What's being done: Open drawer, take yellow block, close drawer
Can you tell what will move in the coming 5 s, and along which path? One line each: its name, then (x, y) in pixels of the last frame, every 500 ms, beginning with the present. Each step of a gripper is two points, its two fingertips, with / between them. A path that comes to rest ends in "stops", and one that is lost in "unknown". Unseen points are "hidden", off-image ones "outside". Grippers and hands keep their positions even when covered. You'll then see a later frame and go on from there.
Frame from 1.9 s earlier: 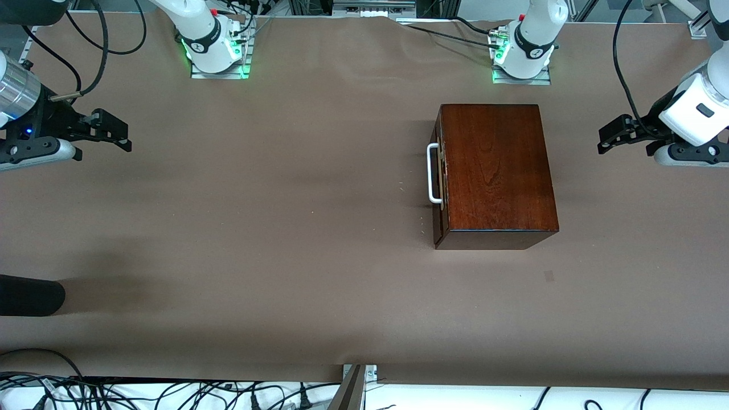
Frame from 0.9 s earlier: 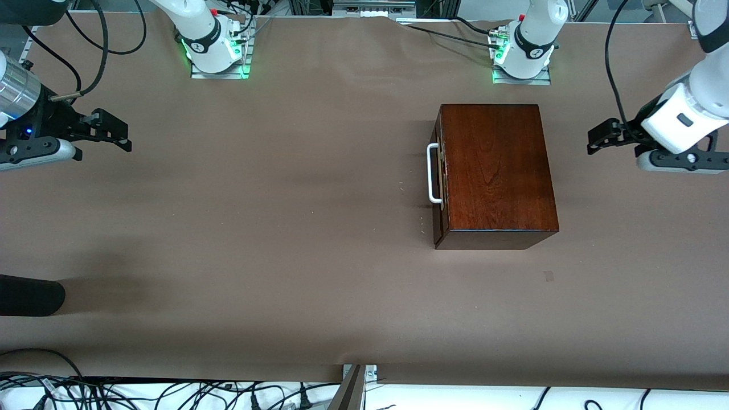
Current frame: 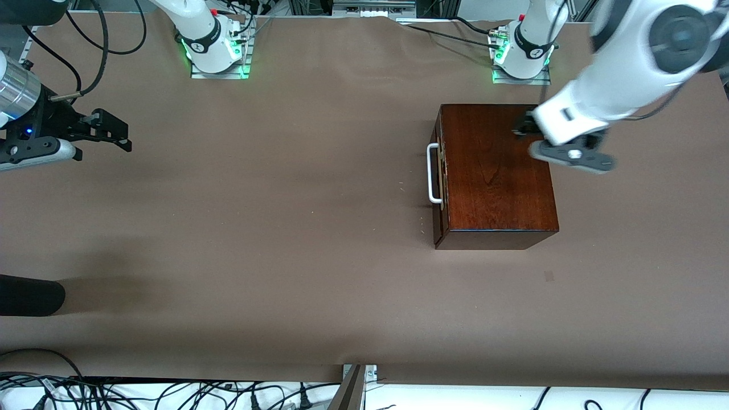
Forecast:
wooden drawer with white handle: (483, 173) (483, 173) (483, 173) (483, 173) (483, 173) (478, 173) (463, 173) (446, 173) (434, 173) stops
robot's left gripper: (517, 136)/(559, 147) (417, 144)/(454, 153) (394, 163)/(429, 167) (404, 174)/(437, 173) (403, 175)/(434, 174) (396, 178)/(427, 176) (377, 179)/(408, 176) (352, 175)/(383, 171) (363, 164)/(397, 159) (460, 167)/(501, 153) (567, 170)/(615, 168)
robot's right gripper: (83, 156)/(128, 148) (83, 156)/(128, 148) (83, 156)/(128, 148) (83, 156)/(128, 148) (83, 156)/(128, 148) (83, 156)/(128, 148) (83, 156)/(128, 148) (83, 156)/(128, 148) (83, 156)/(128, 148) (97, 156)/(142, 146) (154, 155)/(197, 139)

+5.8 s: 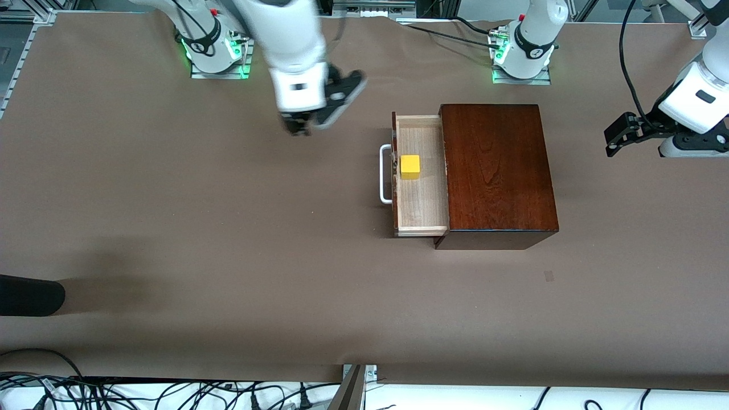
yellow block: (410, 166) (410, 166) (410, 166) (410, 166) (410, 166) (410, 167) (410, 169) (413, 167) (383, 177) (286, 212) (220, 224)
robot's left gripper: (609, 152)/(658, 152) (606, 151)/(655, 151) (604, 150)/(652, 151) (602, 148)/(650, 149) (598, 145)/(647, 146) (597, 145)/(646, 146) (597, 145)/(646, 146) (596, 144)/(645, 146) (594, 144)/(643, 146) (593, 144)/(642, 146) (581, 141)/(629, 145)
robot's right gripper: (307, 133)/(333, 105) (384, 145)/(396, 114) (404, 164)/(407, 134) (407, 172)/(406, 143) (408, 180)/(407, 152) (409, 183)/(408, 156) (408, 179)/(408, 163) (411, 177)/(411, 160) (394, 180)/(399, 161) (259, 227)/(278, 207) (175, 230)/(198, 216)

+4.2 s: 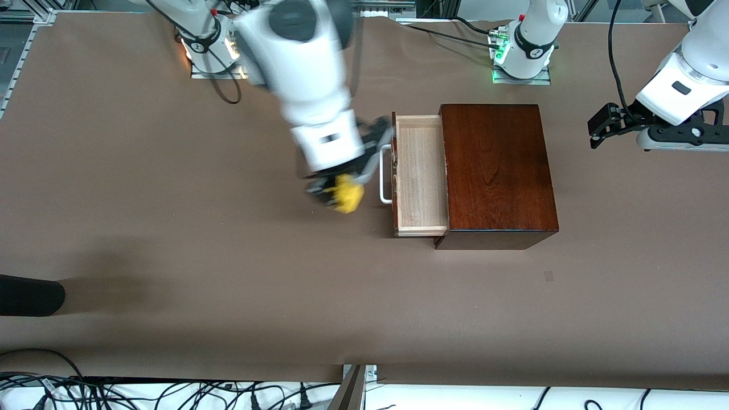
wooden drawer with white handle: (434, 173) (434, 173) (434, 173) (434, 173) (434, 173) (434, 173) (441, 173) (466, 173) (483, 173) stops
yellow block: (347, 195) (233, 226) (207, 222) (196, 216) (204, 212) stops
robot's left gripper: (594, 144)/(643, 146) (593, 143)/(642, 146) (533, 129)/(578, 143) (441, 130)/(468, 159) (355, 138)/(368, 169) (360, 154)/(361, 185) (382, 156)/(383, 187) (407, 154)/(409, 185) (424, 153)/(426, 185) (412, 138)/(424, 171) (511, 155)/(547, 184)
robot's right gripper: (336, 204)/(348, 184) (210, 235)/(232, 217) (169, 224)/(191, 214) (183, 216)/(202, 211) (195, 213)/(213, 211) (200, 212)/(217, 210) (186, 216)/(215, 213) (152, 210)/(187, 205) (118, 174)/(159, 167) (98, 155)/(142, 147) (84, 152)/(131, 145)

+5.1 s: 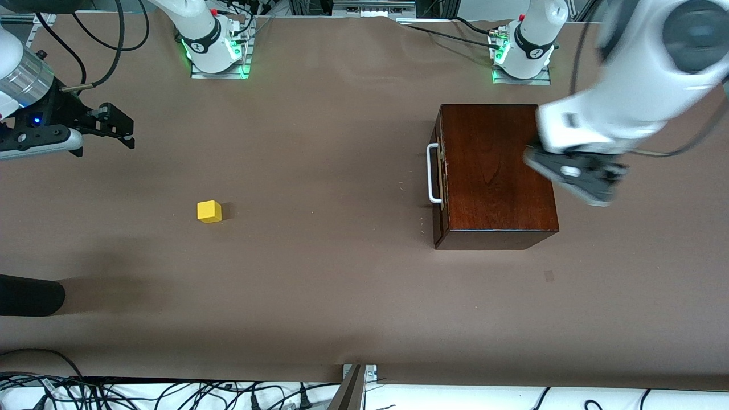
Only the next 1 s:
robot's left gripper: (535, 160)/(576, 186) (578, 167)/(630, 174) (604, 153)/(652, 153)

